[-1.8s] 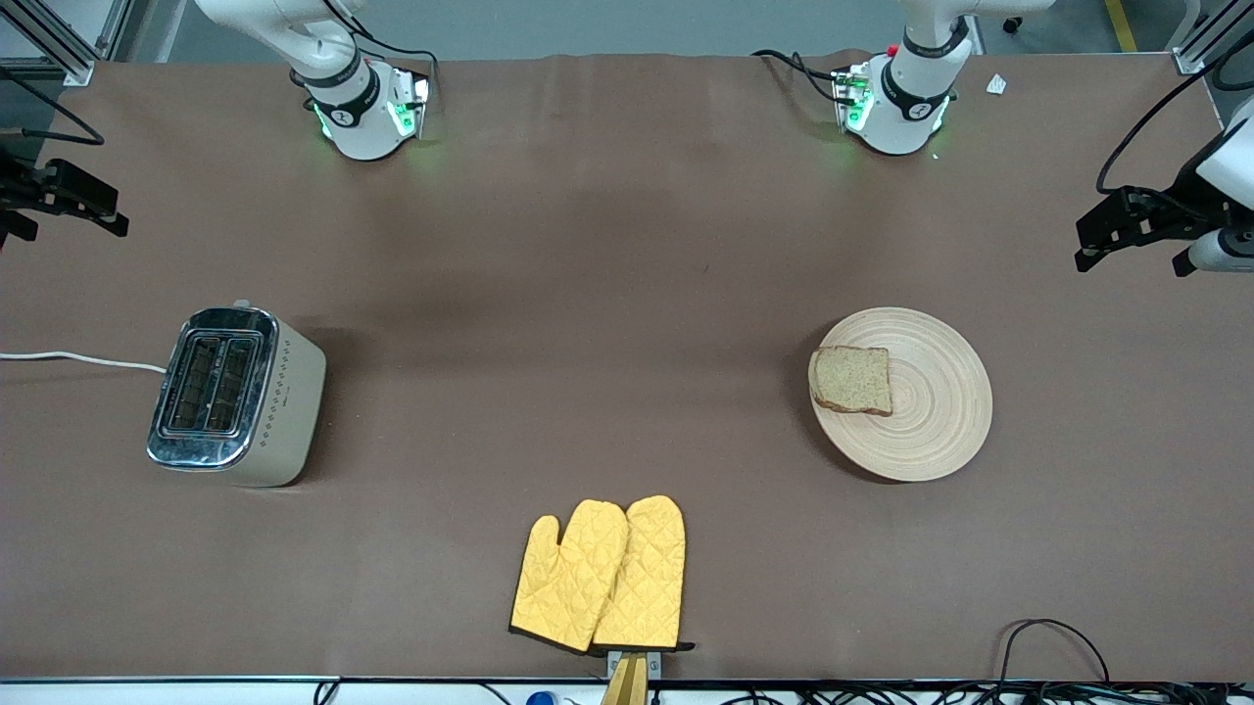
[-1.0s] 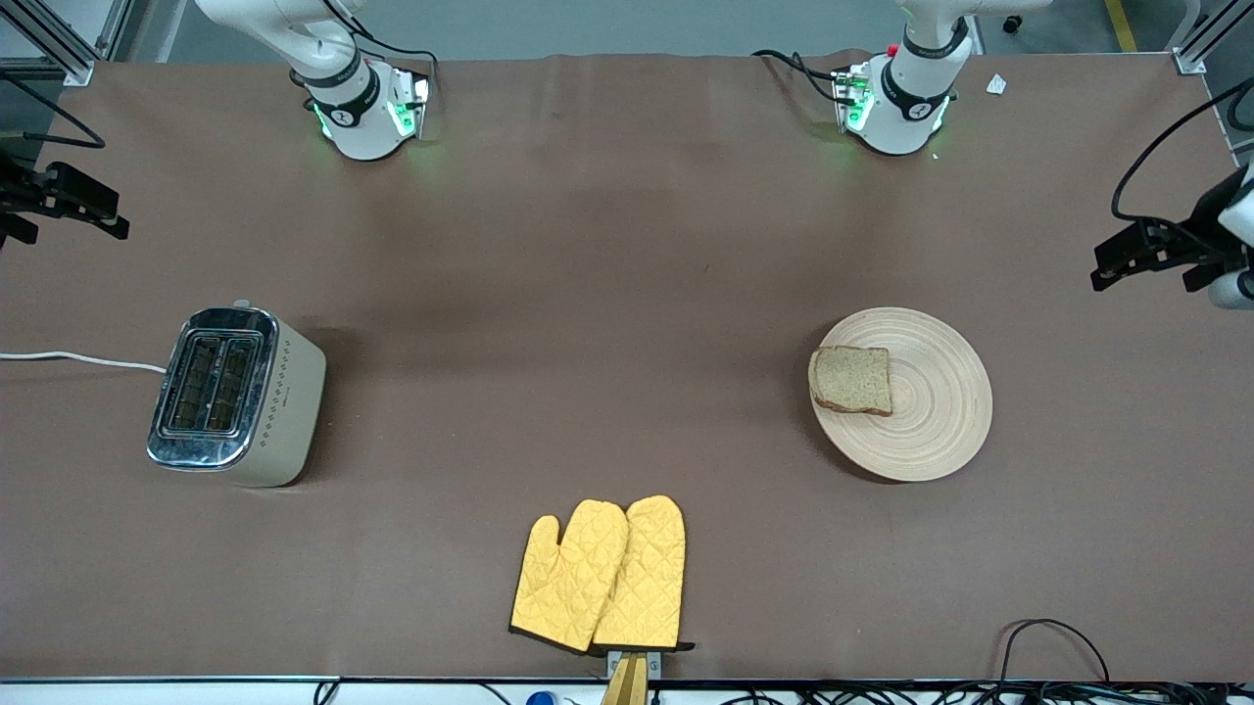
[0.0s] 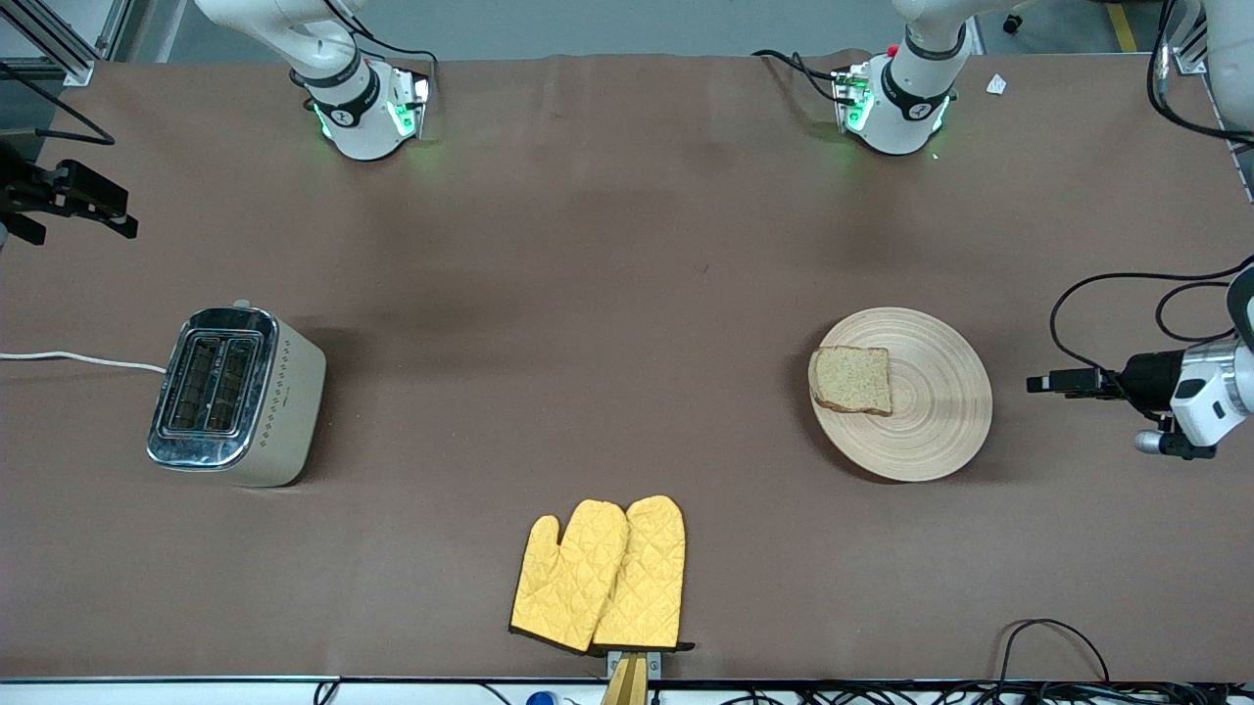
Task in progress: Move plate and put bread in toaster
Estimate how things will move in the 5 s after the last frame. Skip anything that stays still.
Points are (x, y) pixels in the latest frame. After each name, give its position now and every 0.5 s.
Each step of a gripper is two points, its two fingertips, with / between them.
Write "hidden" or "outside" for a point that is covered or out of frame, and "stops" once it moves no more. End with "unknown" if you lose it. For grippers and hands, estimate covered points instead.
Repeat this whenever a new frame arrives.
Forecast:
round wooden plate: (901, 394) (901, 394) (901, 394) (901, 394) (882, 396) (834, 402) (740, 411) (606, 414) (526, 389) stops
slice of bread: (852, 380) (852, 380) (852, 380) (852, 380) (832, 382) (784, 386) (689, 396) (556, 402) (482, 379) stops
robot's left gripper: (1030, 385)/(1065, 391) (992, 396)/(1014, 405) (974, 400)/(991, 411) (959, 400)/(970, 411) (958, 405)/(960, 408) (918, 409)/(919, 412) (812, 435)/(813, 437) (658, 422)/(661, 423) (584, 395)/(588, 397) (575, 392)/(582, 396) (608, 420)/(634, 434)

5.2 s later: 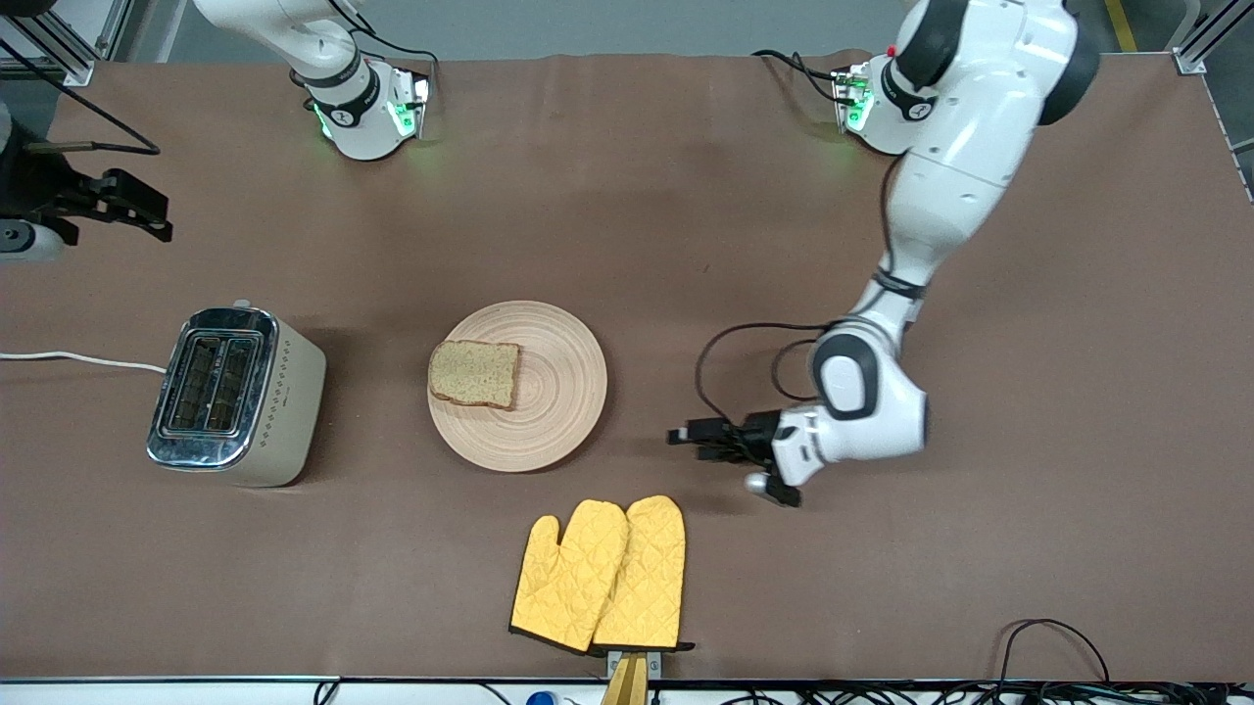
slice of bread: (474, 374) (474, 374) (474, 374) (474, 374) (474, 374) (474, 374) (474, 374) (471, 374) (473, 373) (446, 368) (407, 363)
robot's left gripper: (667, 438)/(694, 453) (847, 449)/(881, 464) (950, 402)/(1014, 421) (1059, 355)/(1136, 362) (1049, 301)/(1128, 304) (1076, 296)/(1155, 299) (1071, 283)/(1153, 289) (1077, 283)/(1161, 288) (1083, 288)/(1170, 292) stops
robot's right gripper: (81, 238)/(167, 234) (206, 294)/(275, 292) (342, 332)/(403, 336) (377, 368)/(433, 373) (398, 365)/(450, 370) (403, 364)/(447, 369) (411, 368)/(445, 372) (428, 369)/(438, 371) (432, 368)/(435, 368) (428, 355)/(432, 355) (377, 351)/(381, 352)

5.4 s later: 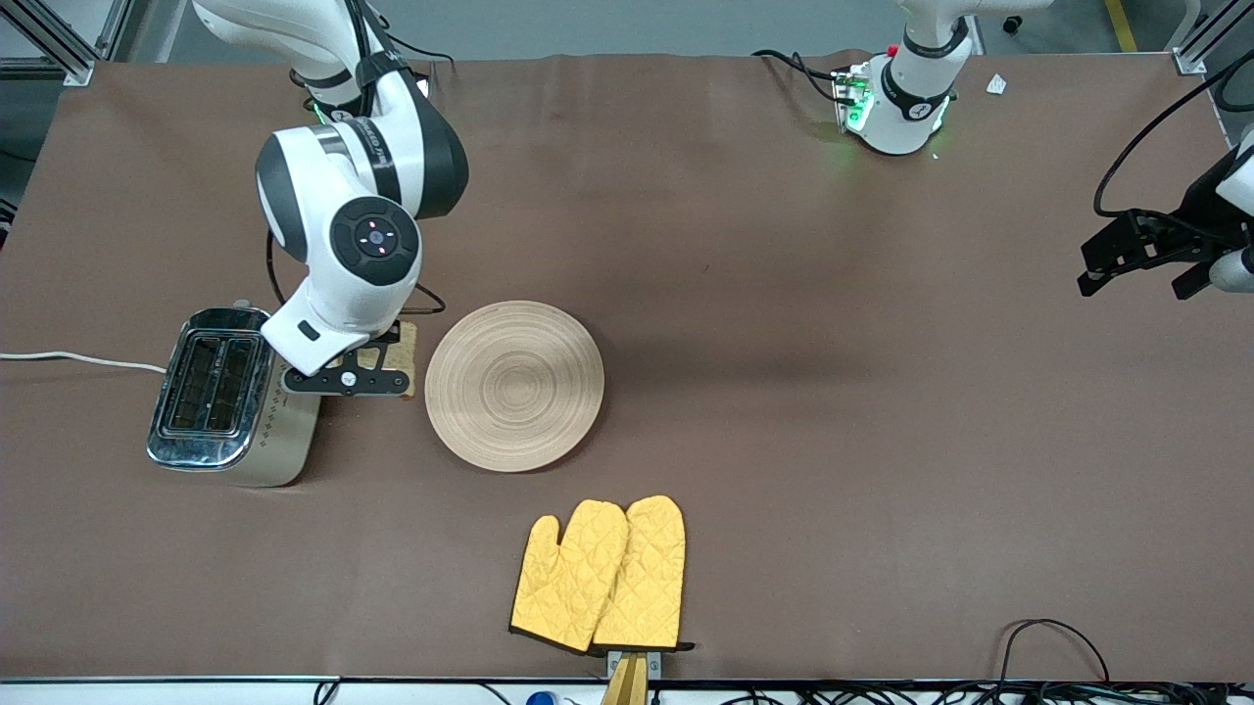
slice of bread: (372, 358) (296, 350) (211, 340) (179, 348) (187, 361) (184, 369) (179, 370) (174, 367) (174, 368) (177, 370) (186, 375)
robot's right gripper: (333, 346)/(338, 346) (256, 339)/(261, 339) (157, 332)/(163, 333) (148, 341)/(153, 342) (159, 351)/(164, 352) (162, 363)/(166, 364) (156, 363)/(161, 364) (152, 361)/(156, 362) (141, 360)/(145, 361) (136, 361)/(140, 362) (165, 368)/(170, 369)

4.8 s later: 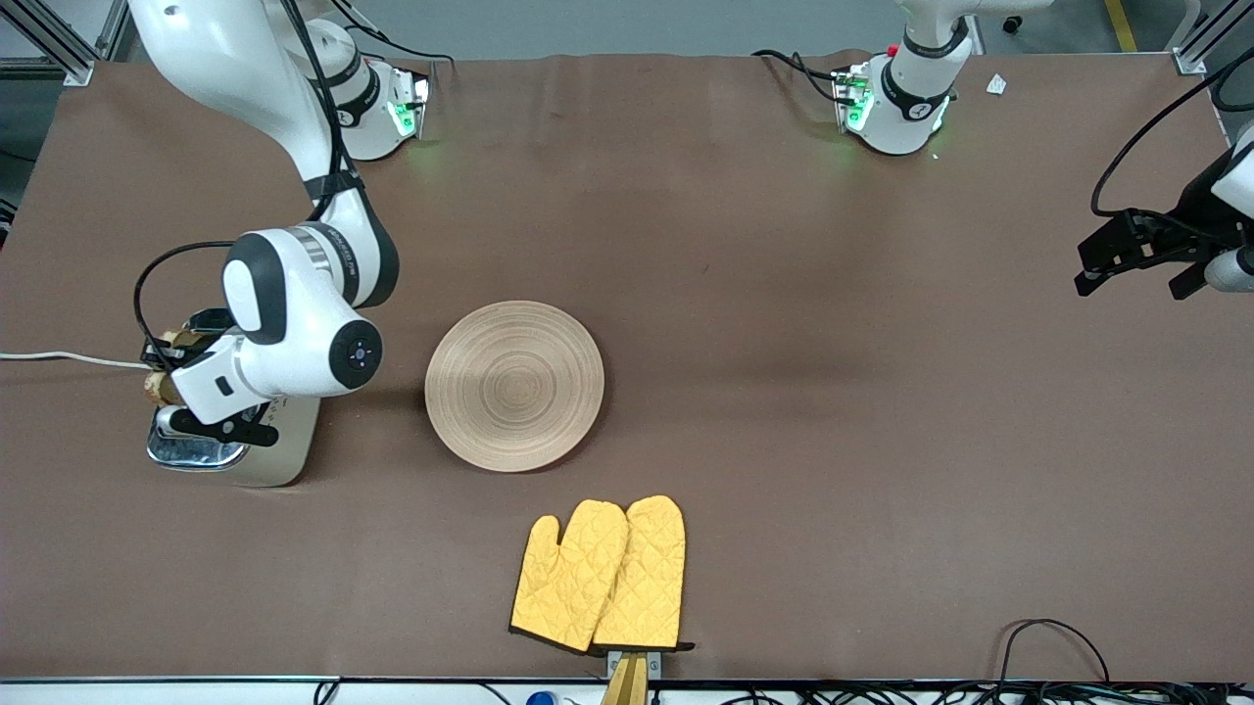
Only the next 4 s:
slice of bread: (178, 372) (201, 379) (217, 385) stops
robot's right gripper: (154, 364)/(159, 365) (183, 375)/(188, 376) (203, 381)/(207, 382) (197, 379)/(215, 383) (179, 367)/(246, 378) (188, 326)/(270, 343) (134, 287)/(216, 304) (41, 257)/(123, 265) (38, 256)/(121, 261)

